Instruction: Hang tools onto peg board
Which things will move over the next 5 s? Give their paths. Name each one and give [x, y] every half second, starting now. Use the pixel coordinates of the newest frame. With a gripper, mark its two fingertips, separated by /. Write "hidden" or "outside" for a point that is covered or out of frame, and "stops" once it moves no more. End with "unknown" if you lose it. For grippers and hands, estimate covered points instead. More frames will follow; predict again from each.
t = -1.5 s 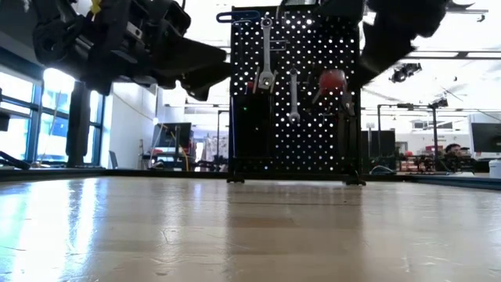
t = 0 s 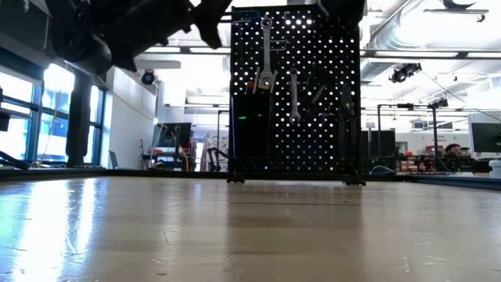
red T-handle hex key: [321, 4] [286, 17] [273, 23] [276, 24] [279, 24] [277, 23] [268, 23] [260, 22] [255, 22] stops
robot's left gripper: outside outside outside outside outside outside outside [248, 7]/outside [251, 3]/outside [255, 3]/outside [257, 3]/[259, 2]
robot's right gripper: outside [266, 1]/[266, 1] [265, 4]/[265, 4] [268, 5]/[268, 5] [271, 7]/[271, 7] [273, 12]/[273, 12] [257, 12]/[257, 12] [251, 8]/[251, 8] [249, 13]/[249, 13] [253, 26]/[253, 26] [261, 30]/[261, 30]

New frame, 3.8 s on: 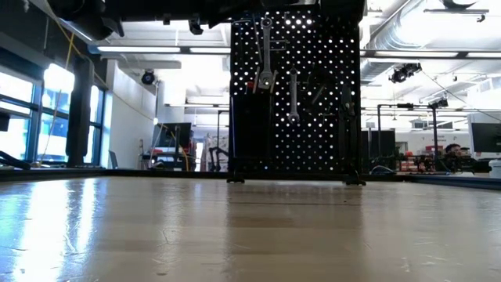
red T-handle hex key: [255, 22] [255, 22] [255, 23] [255, 23] [251, 36] [240, 49] [241, 67] [244, 85] [246, 92] hidden hidden
robot's left gripper: [251, 4]/outside [253, 3]/outside [257, 4]/[259, 2] outside [250, 8]/[252, 7] [235, 17]/[236, 16] [242, 48]/[243, 47] [244, 67]/[245, 66] [244, 76]/[247, 74] [242, 75]/[248, 71] [231, 54]/[236, 49]
robot's right gripper: [249, 12]/[249, 12] [251, 20]/[251, 20] [256, 28]/[256, 28] [269, 29]/[270, 29] [280, 35]/[288, 31] [348, 26]/[355, 22] [360, 20]/[367, 18] [359, 18]/[366, 16] stops

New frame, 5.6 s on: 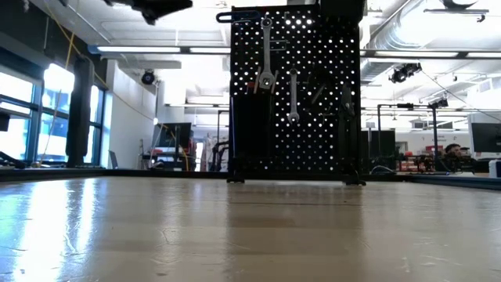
robot's left gripper: [195, 6]/outside [183, 7]/outside [182, 2]/outside outside outside [138, 7]/outside [140, 4]/outside [144, 18]/[136, 9] [147, 66]/[140, 57] [146, 56]/[140, 47] [146, 57]/[140, 49]
robot's right gripper: outside outside outside outside outside [318, 4]/[313, 11] outside/[334, 7] [355, 0]/[346, 11] [372, 44]/[362, 53] [387, 43]/[378, 51] [392, 55]/[385, 61]

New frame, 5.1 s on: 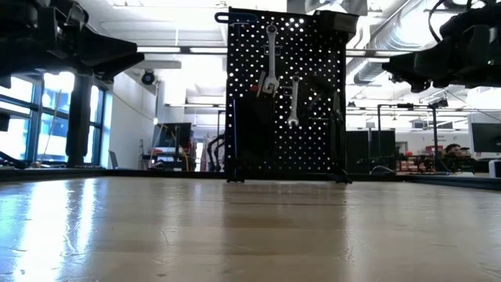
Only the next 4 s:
robot's left gripper: [145, 57]/[139, 49] [144, 66]/[137, 57] stops
robot's right gripper: [389, 60]/[383, 66] [381, 83]/[379, 89] stops

